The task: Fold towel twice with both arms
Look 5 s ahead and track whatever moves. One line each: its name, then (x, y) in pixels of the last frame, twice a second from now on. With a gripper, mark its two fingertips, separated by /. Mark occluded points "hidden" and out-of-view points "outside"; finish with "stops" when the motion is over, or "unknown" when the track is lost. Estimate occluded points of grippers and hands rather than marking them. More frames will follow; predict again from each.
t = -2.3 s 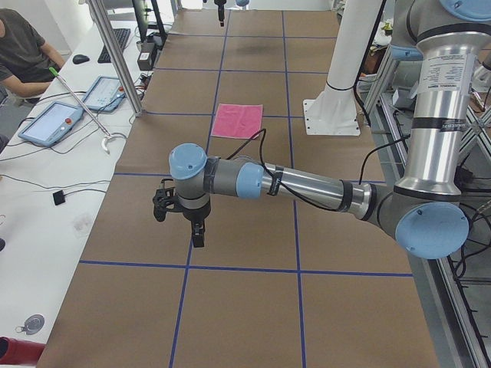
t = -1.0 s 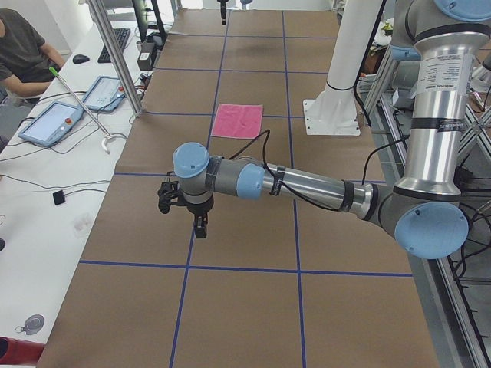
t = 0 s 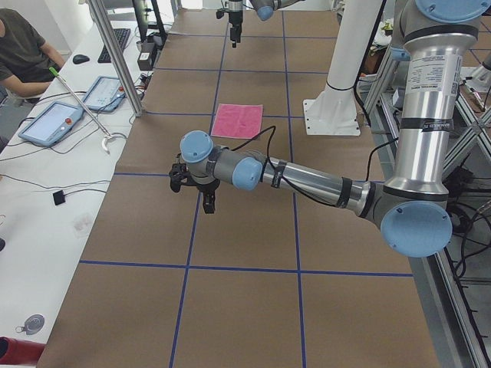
robot's left gripper: (211, 210)/(213, 187) (213, 190)/(212, 168) (217, 177)/(215, 157) (220, 168)/(217, 149) stops
robot's right gripper: (234, 45)/(238, 41) (247, 74)/(254, 69) (254, 95)/(263, 90) (255, 101)/(263, 97) (256, 103)/(264, 99) (256, 107)/(263, 103) (256, 108)/(263, 104) (257, 107)/(262, 104) stops

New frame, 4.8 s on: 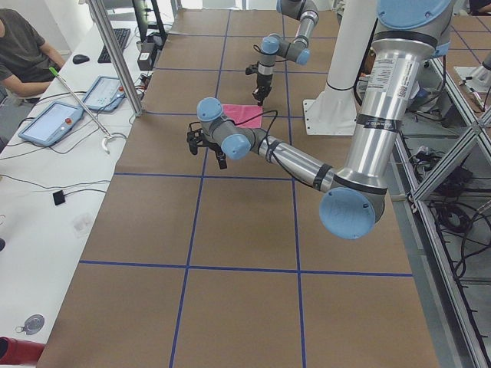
robot's left gripper: (223, 167)/(220, 148) (223, 166)/(219, 148) (224, 163)/(220, 145) (229, 148)/(224, 132) (245, 137)/(238, 123) (260, 136)/(252, 124) (265, 135)/(260, 128) (265, 134)/(263, 129) (266, 133)/(264, 130) (266, 131)/(266, 131) (265, 125)/(265, 125)

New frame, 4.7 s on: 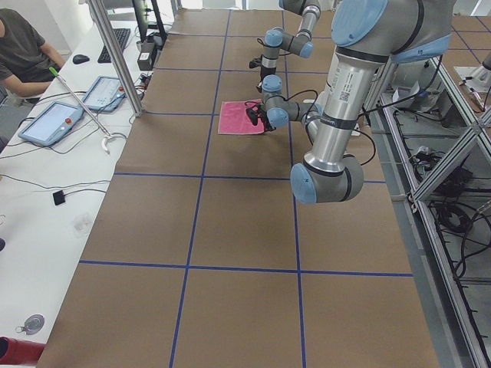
pink and grey towel: (242, 118) (241, 118) (240, 117) (236, 117) (232, 117) stops
robot's left gripper: (266, 130)/(266, 130) (259, 122)/(259, 122) (242, 119)/(242, 119) (232, 122)/(232, 122) (228, 126)/(228, 126) (226, 126)/(226, 126) (225, 127)/(225, 127) (223, 127)/(223, 127) (223, 129)/(217, 121) (221, 130)/(214, 119) (220, 130)/(214, 119)
robot's right gripper: (263, 99)/(263, 99) (259, 96)/(259, 96) (246, 94)/(246, 94) (238, 94)/(238, 94) (234, 96)/(234, 96) (230, 96)/(230, 96) (228, 97)/(228, 97) (225, 96)/(227, 95) (220, 95)/(231, 92) (226, 96)/(239, 93) (238, 101)/(248, 98)

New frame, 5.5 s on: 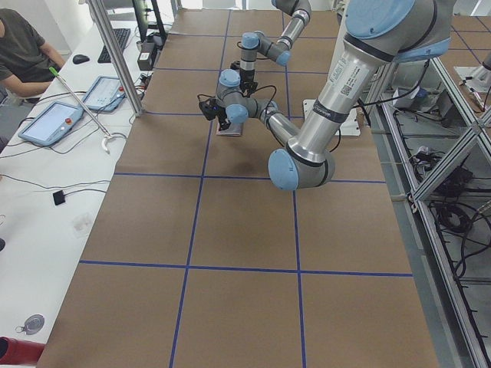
pink and grey towel: (230, 119) (230, 119) (230, 119) (230, 119) (232, 119) (233, 120) (240, 120) (248, 121) (255, 122) stops
robot's left gripper: (220, 130)/(213, 119) (220, 129)/(213, 119) (220, 129)/(214, 118) (221, 130)/(214, 119) (221, 130)/(214, 119) (221, 129)/(215, 118) (225, 122)/(219, 111) (229, 119)/(222, 108) (230, 119)/(223, 108) (233, 119)/(226, 108) (252, 119)/(243, 109)
robot's right gripper: (241, 102)/(248, 100) (240, 102)/(247, 101) (240, 102)/(245, 101) (242, 102)/(243, 102) (243, 102)/(243, 102) (246, 100)/(246, 100) (260, 102)/(260, 102) (271, 106)/(271, 106) (277, 110)/(277, 110) (273, 110)/(276, 109) (246, 93)/(260, 90)

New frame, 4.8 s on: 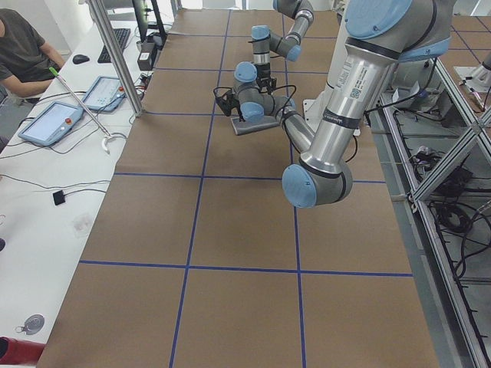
pink and grey towel: (256, 122) (256, 122) (256, 122) (256, 122) (256, 122) (256, 122) (255, 122) (255, 122) (253, 122) (248, 124) (243, 125)
robot's left gripper: (244, 120)/(235, 109) (269, 122)/(261, 114) (283, 124)/(276, 116) (286, 123)/(279, 116) (285, 124)/(278, 117) (285, 124)/(279, 119) (286, 124)/(282, 120) (284, 121)/(284, 121) (279, 119)/(279, 119) (268, 121)/(268, 121) (265, 132)/(265, 132)
robot's right gripper: (256, 100)/(266, 97) (233, 85)/(247, 83) (226, 82)/(239, 80) stops

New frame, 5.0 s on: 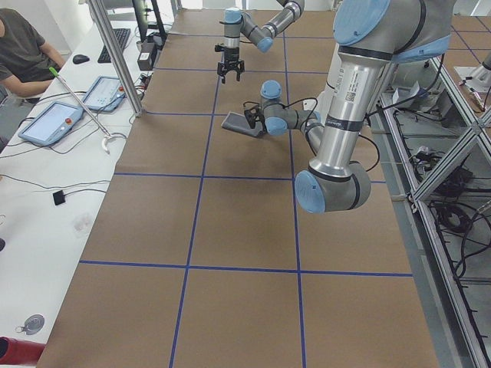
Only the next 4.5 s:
pink and grey towel: (243, 125) (242, 124) (240, 123) (238, 122) (235, 121) (231, 120) (228, 119) (225, 118) stops
robot's left gripper: (265, 131)/(265, 131) (261, 132)/(261, 132) (248, 118)/(248, 118) (236, 109)/(236, 109) (229, 106)/(229, 106) (226, 103)/(226, 103) (221, 102)/(221, 102) (216, 102)/(216, 102) (215, 104)/(210, 94) (216, 103)/(208, 88)
robot's right gripper: (224, 83)/(238, 80) (223, 81)/(237, 79) (217, 70)/(230, 68) (216, 67)/(228, 64) (215, 67)/(228, 65) (215, 68)/(228, 65) (215, 68)/(228, 65) (216, 68)/(228, 65) (217, 69)/(229, 66) (216, 76)/(228, 74)

